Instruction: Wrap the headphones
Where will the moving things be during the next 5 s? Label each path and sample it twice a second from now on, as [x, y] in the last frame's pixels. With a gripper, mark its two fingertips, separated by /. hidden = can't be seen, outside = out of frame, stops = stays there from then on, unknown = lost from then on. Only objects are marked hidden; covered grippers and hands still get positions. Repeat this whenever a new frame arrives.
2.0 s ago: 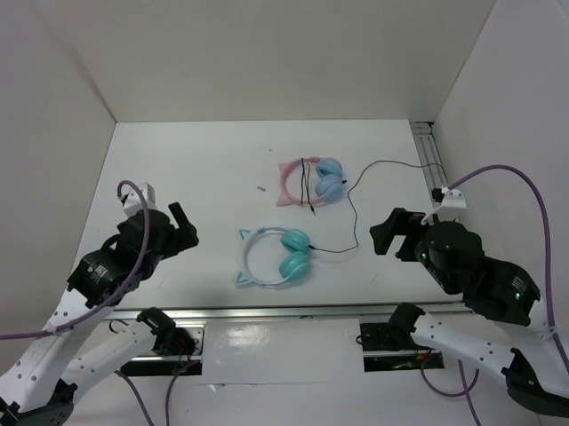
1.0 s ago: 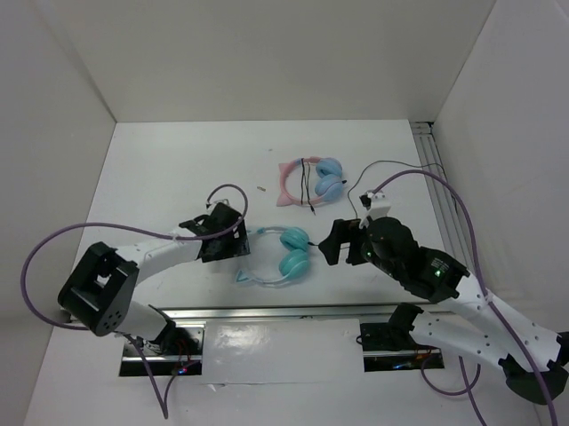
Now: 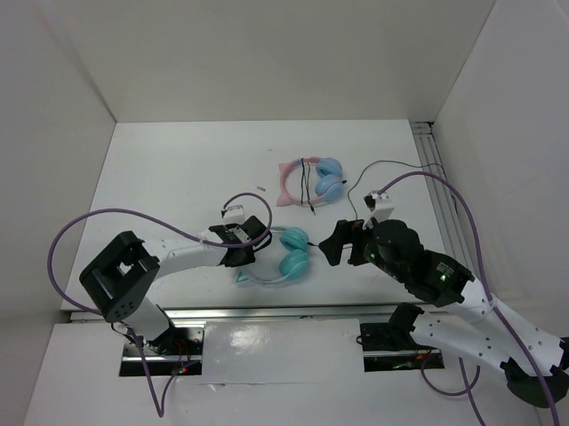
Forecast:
teal cat-ear headphones with black cable: [274, 256] [275, 253] [228, 205] [199, 203] [192, 205] [190, 210] [190, 210] [220, 223] [263, 244] [284, 283] [278, 283]
robot's left gripper: [233, 260]/[245, 257] [237, 257]/[238, 257] [183, 208]/[184, 208] [153, 205]/[154, 205] [144, 208]/[144, 208] [141, 213]/[142, 213] [142, 213]/[143, 213] [145, 214]/[146, 213] [235, 224]/[235, 224] [261, 250]/[262, 251] [255, 248]/[255, 248]
robot's right gripper: [321, 244]/[349, 238] [311, 253]/[335, 241] [288, 234]/[311, 213] [281, 247]/[298, 217] [285, 227]/[309, 204] [291, 206]/[314, 189] [280, 221]/[294, 205] [289, 212]/[289, 212] [317, 199]/[317, 199] [304, 229]/[304, 229] [290, 237]/[290, 237]

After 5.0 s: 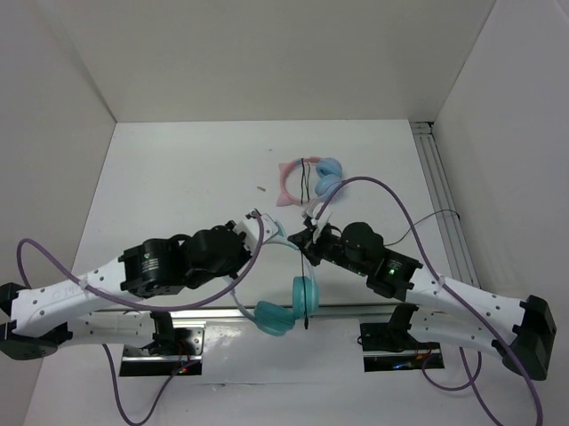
teal cat-ear headphones with black cable: [277, 283] [264, 272] [270, 246] [250, 204] [234, 168] [241, 165] [247, 173] [258, 204] [261, 240] [264, 245] [261, 237]
robot's left gripper: [252, 247]/[253, 248] [234, 241]/[235, 242] [228, 215]/[229, 215] [209, 202]/[210, 202] [183, 173]/[184, 173] [200, 173]/[200, 172] [217, 170]/[218, 170] [223, 192]/[224, 192] [227, 228]/[228, 228] [231, 230]/[232, 231] [222, 218]/[223, 219]
robot's right gripper: [288, 238]/[288, 238] [273, 236]/[274, 235] [258, 247]/[264, 232] [257, 263]/[257, 263] [239, 268]/[239, 268] [236, 266]/[236, 266] [234, 239]/[234, 239] [260, 212]/[260, 212] [285, 199]/[286, 197] [296, 191]/[296, 191] [273, 195]/[274, 195]

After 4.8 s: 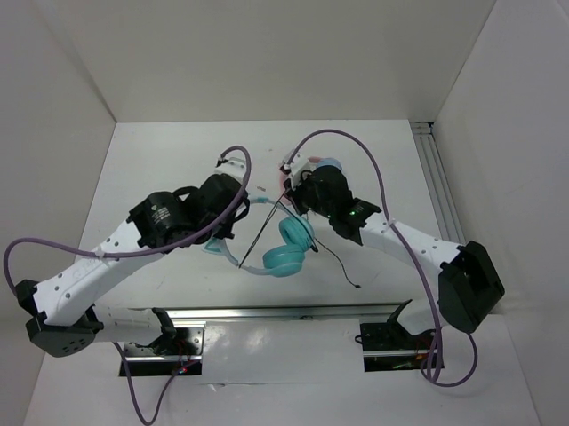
teal cat-ear headphones with black cable: [264, 237] [258, 236] [253, 225] [251, 220] [247, 213] [241, 205] [242, 188] [253, 181] [258, 211] [260, 229] [264, 242]
robot's left gripper: [227, 220]/[228, 221] [220, 217]/[220, 217] [213, 211]/[214, 211] [210, 208]/[211, 208] [205, 204]/[206, 205] [199, 203]/[200, 203] [196, 182]/[197, 181] [205, 173]/[205, 173] [217, 208]/[218, 208] [220, 226]/[221, 227] [232, 232]/[232, 232]
robot's right gripper: [285, 194]/[285, 194] [267, 206]/[267, 206] [260, 229]/[262, 227] [259, 231]/[260, 229] [261, 240]/[265, 236] [267, 242]/[267, 241] [267, 260]/[267, 259] [246, 270]/[247, 270] [258, 242]/[259, 241] [289, 226]/[290, 226] [292, 218]/[293, 217]

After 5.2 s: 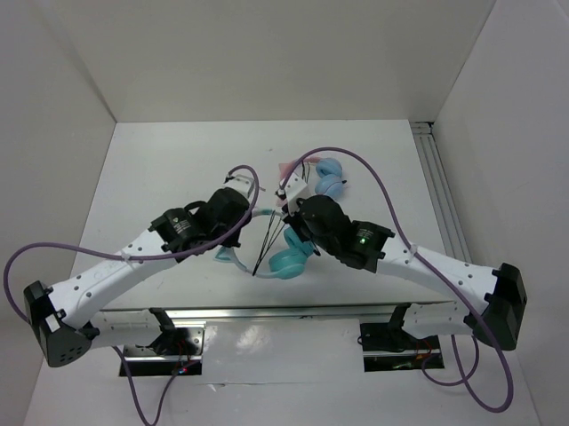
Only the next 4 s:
teal cat-ear headphones with black cable: [268, 244] [270, 253] [265, 264] [267, 262] [296, 245] [311, 238] [316, 236] [313, 237] [310, 238]
robot's left gripper: [235, 232]/[235, 232] [236, 239]/[237, 239] [235, 241]/[235, 242] [229, 245]/[230, 245] [260, 234]/[260, 235] [294, 237]/[295, 237] [283, 238]/[284, 238] [272, 239]/[290, 237] [246, 212]/[278, 208]
robot's right gripper: [293, 215]/[294, 214] [287, 210]/[291, 206] [286, 210]/[298, 200] [294, 206]/[315, 193] [329, 180]/[366, 176] [329, 189]/[365, 183] [328, 191]/[363, 184] [323, 193]/[358, 185] [327, 194]/[363, 186]

